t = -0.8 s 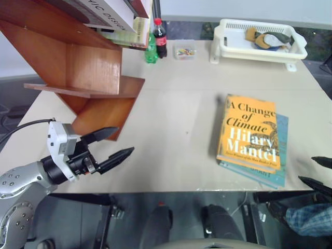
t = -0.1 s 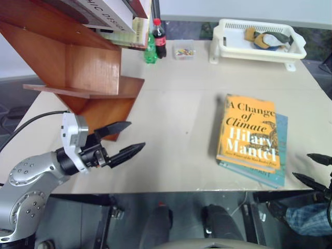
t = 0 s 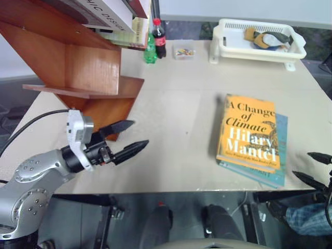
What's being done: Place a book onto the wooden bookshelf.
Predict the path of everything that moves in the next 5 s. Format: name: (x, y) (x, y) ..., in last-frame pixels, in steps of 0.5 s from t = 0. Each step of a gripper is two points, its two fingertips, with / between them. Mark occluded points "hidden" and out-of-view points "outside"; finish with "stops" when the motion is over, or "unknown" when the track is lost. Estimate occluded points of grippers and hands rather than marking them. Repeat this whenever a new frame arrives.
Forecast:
orange book: (250, 132) (248, 131) (246, 130) (231, 130) (220, 130) (219, 130) (222, 130) (222, 130) (223, 129) (206, 113) (172, 89)
teal book: (255, 145) (253, 144) (251, 143) (236, 141) (225, 140) (225, 140) (228, 141) stops
wooden bookshelf: (80, 70) (78, 71) (75, 72) (74, 72) (74, 72) (74, 72) (78, 69) stops
left gripper: (135, 121)/(149, 141) (154, 124)/(165, 138) (172, 127)/(181, 136) (174, 132)/(183, 137) (168, 136)/(176, 146) (164, 137)/(172, 146) (187, 128)/(186, 130) (200, 127)/(195, 133) (205, 128)/(199, 134) (188, 120)/(184, 125) (149, 101)/(145, 101)
right gripper: (307, 153)/(292, 171) (293, 147)/(284, 159) (279, 142)/(276, 147) (258, 135)/(258, 137) (257, 132)/(256, 134) (269, 124)/(267, 128) (254, 130)/(240, 160) (254, 136)/(237, 167) (254, 139)/(236, 170) (254, 135)/(236, 165) (245, 126)/(230, 156)

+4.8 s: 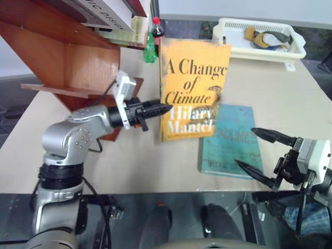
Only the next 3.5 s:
orange book: (192, 91) (143, 86) (94, 82) (52, 83) (60, 82) (55, 85) stops
wooden bookshelf: (78, 69) (75, 70) (71, 71) (70, 70) (73, 68) (69, 69) stops
left gripper: (173, 106)/(168, 104) (113, 93)/(111, 97) (54, 80)/(55, 89) (17, 71)/(19, 88) (42, 72)/(40, 86) (42, 72)/(46, 91) outside (91, 115)/(107, 127)
right gripper: (251, 129)/(234, 159) (236, 121)/(225, 151) (222, 113)/(216, 143) (209, 105)/(206, 136) (201, 95)/(193, 126) (199, 90)/(190, 121) (202, 102)/(196, 129) (206, 112)/(202, 134)

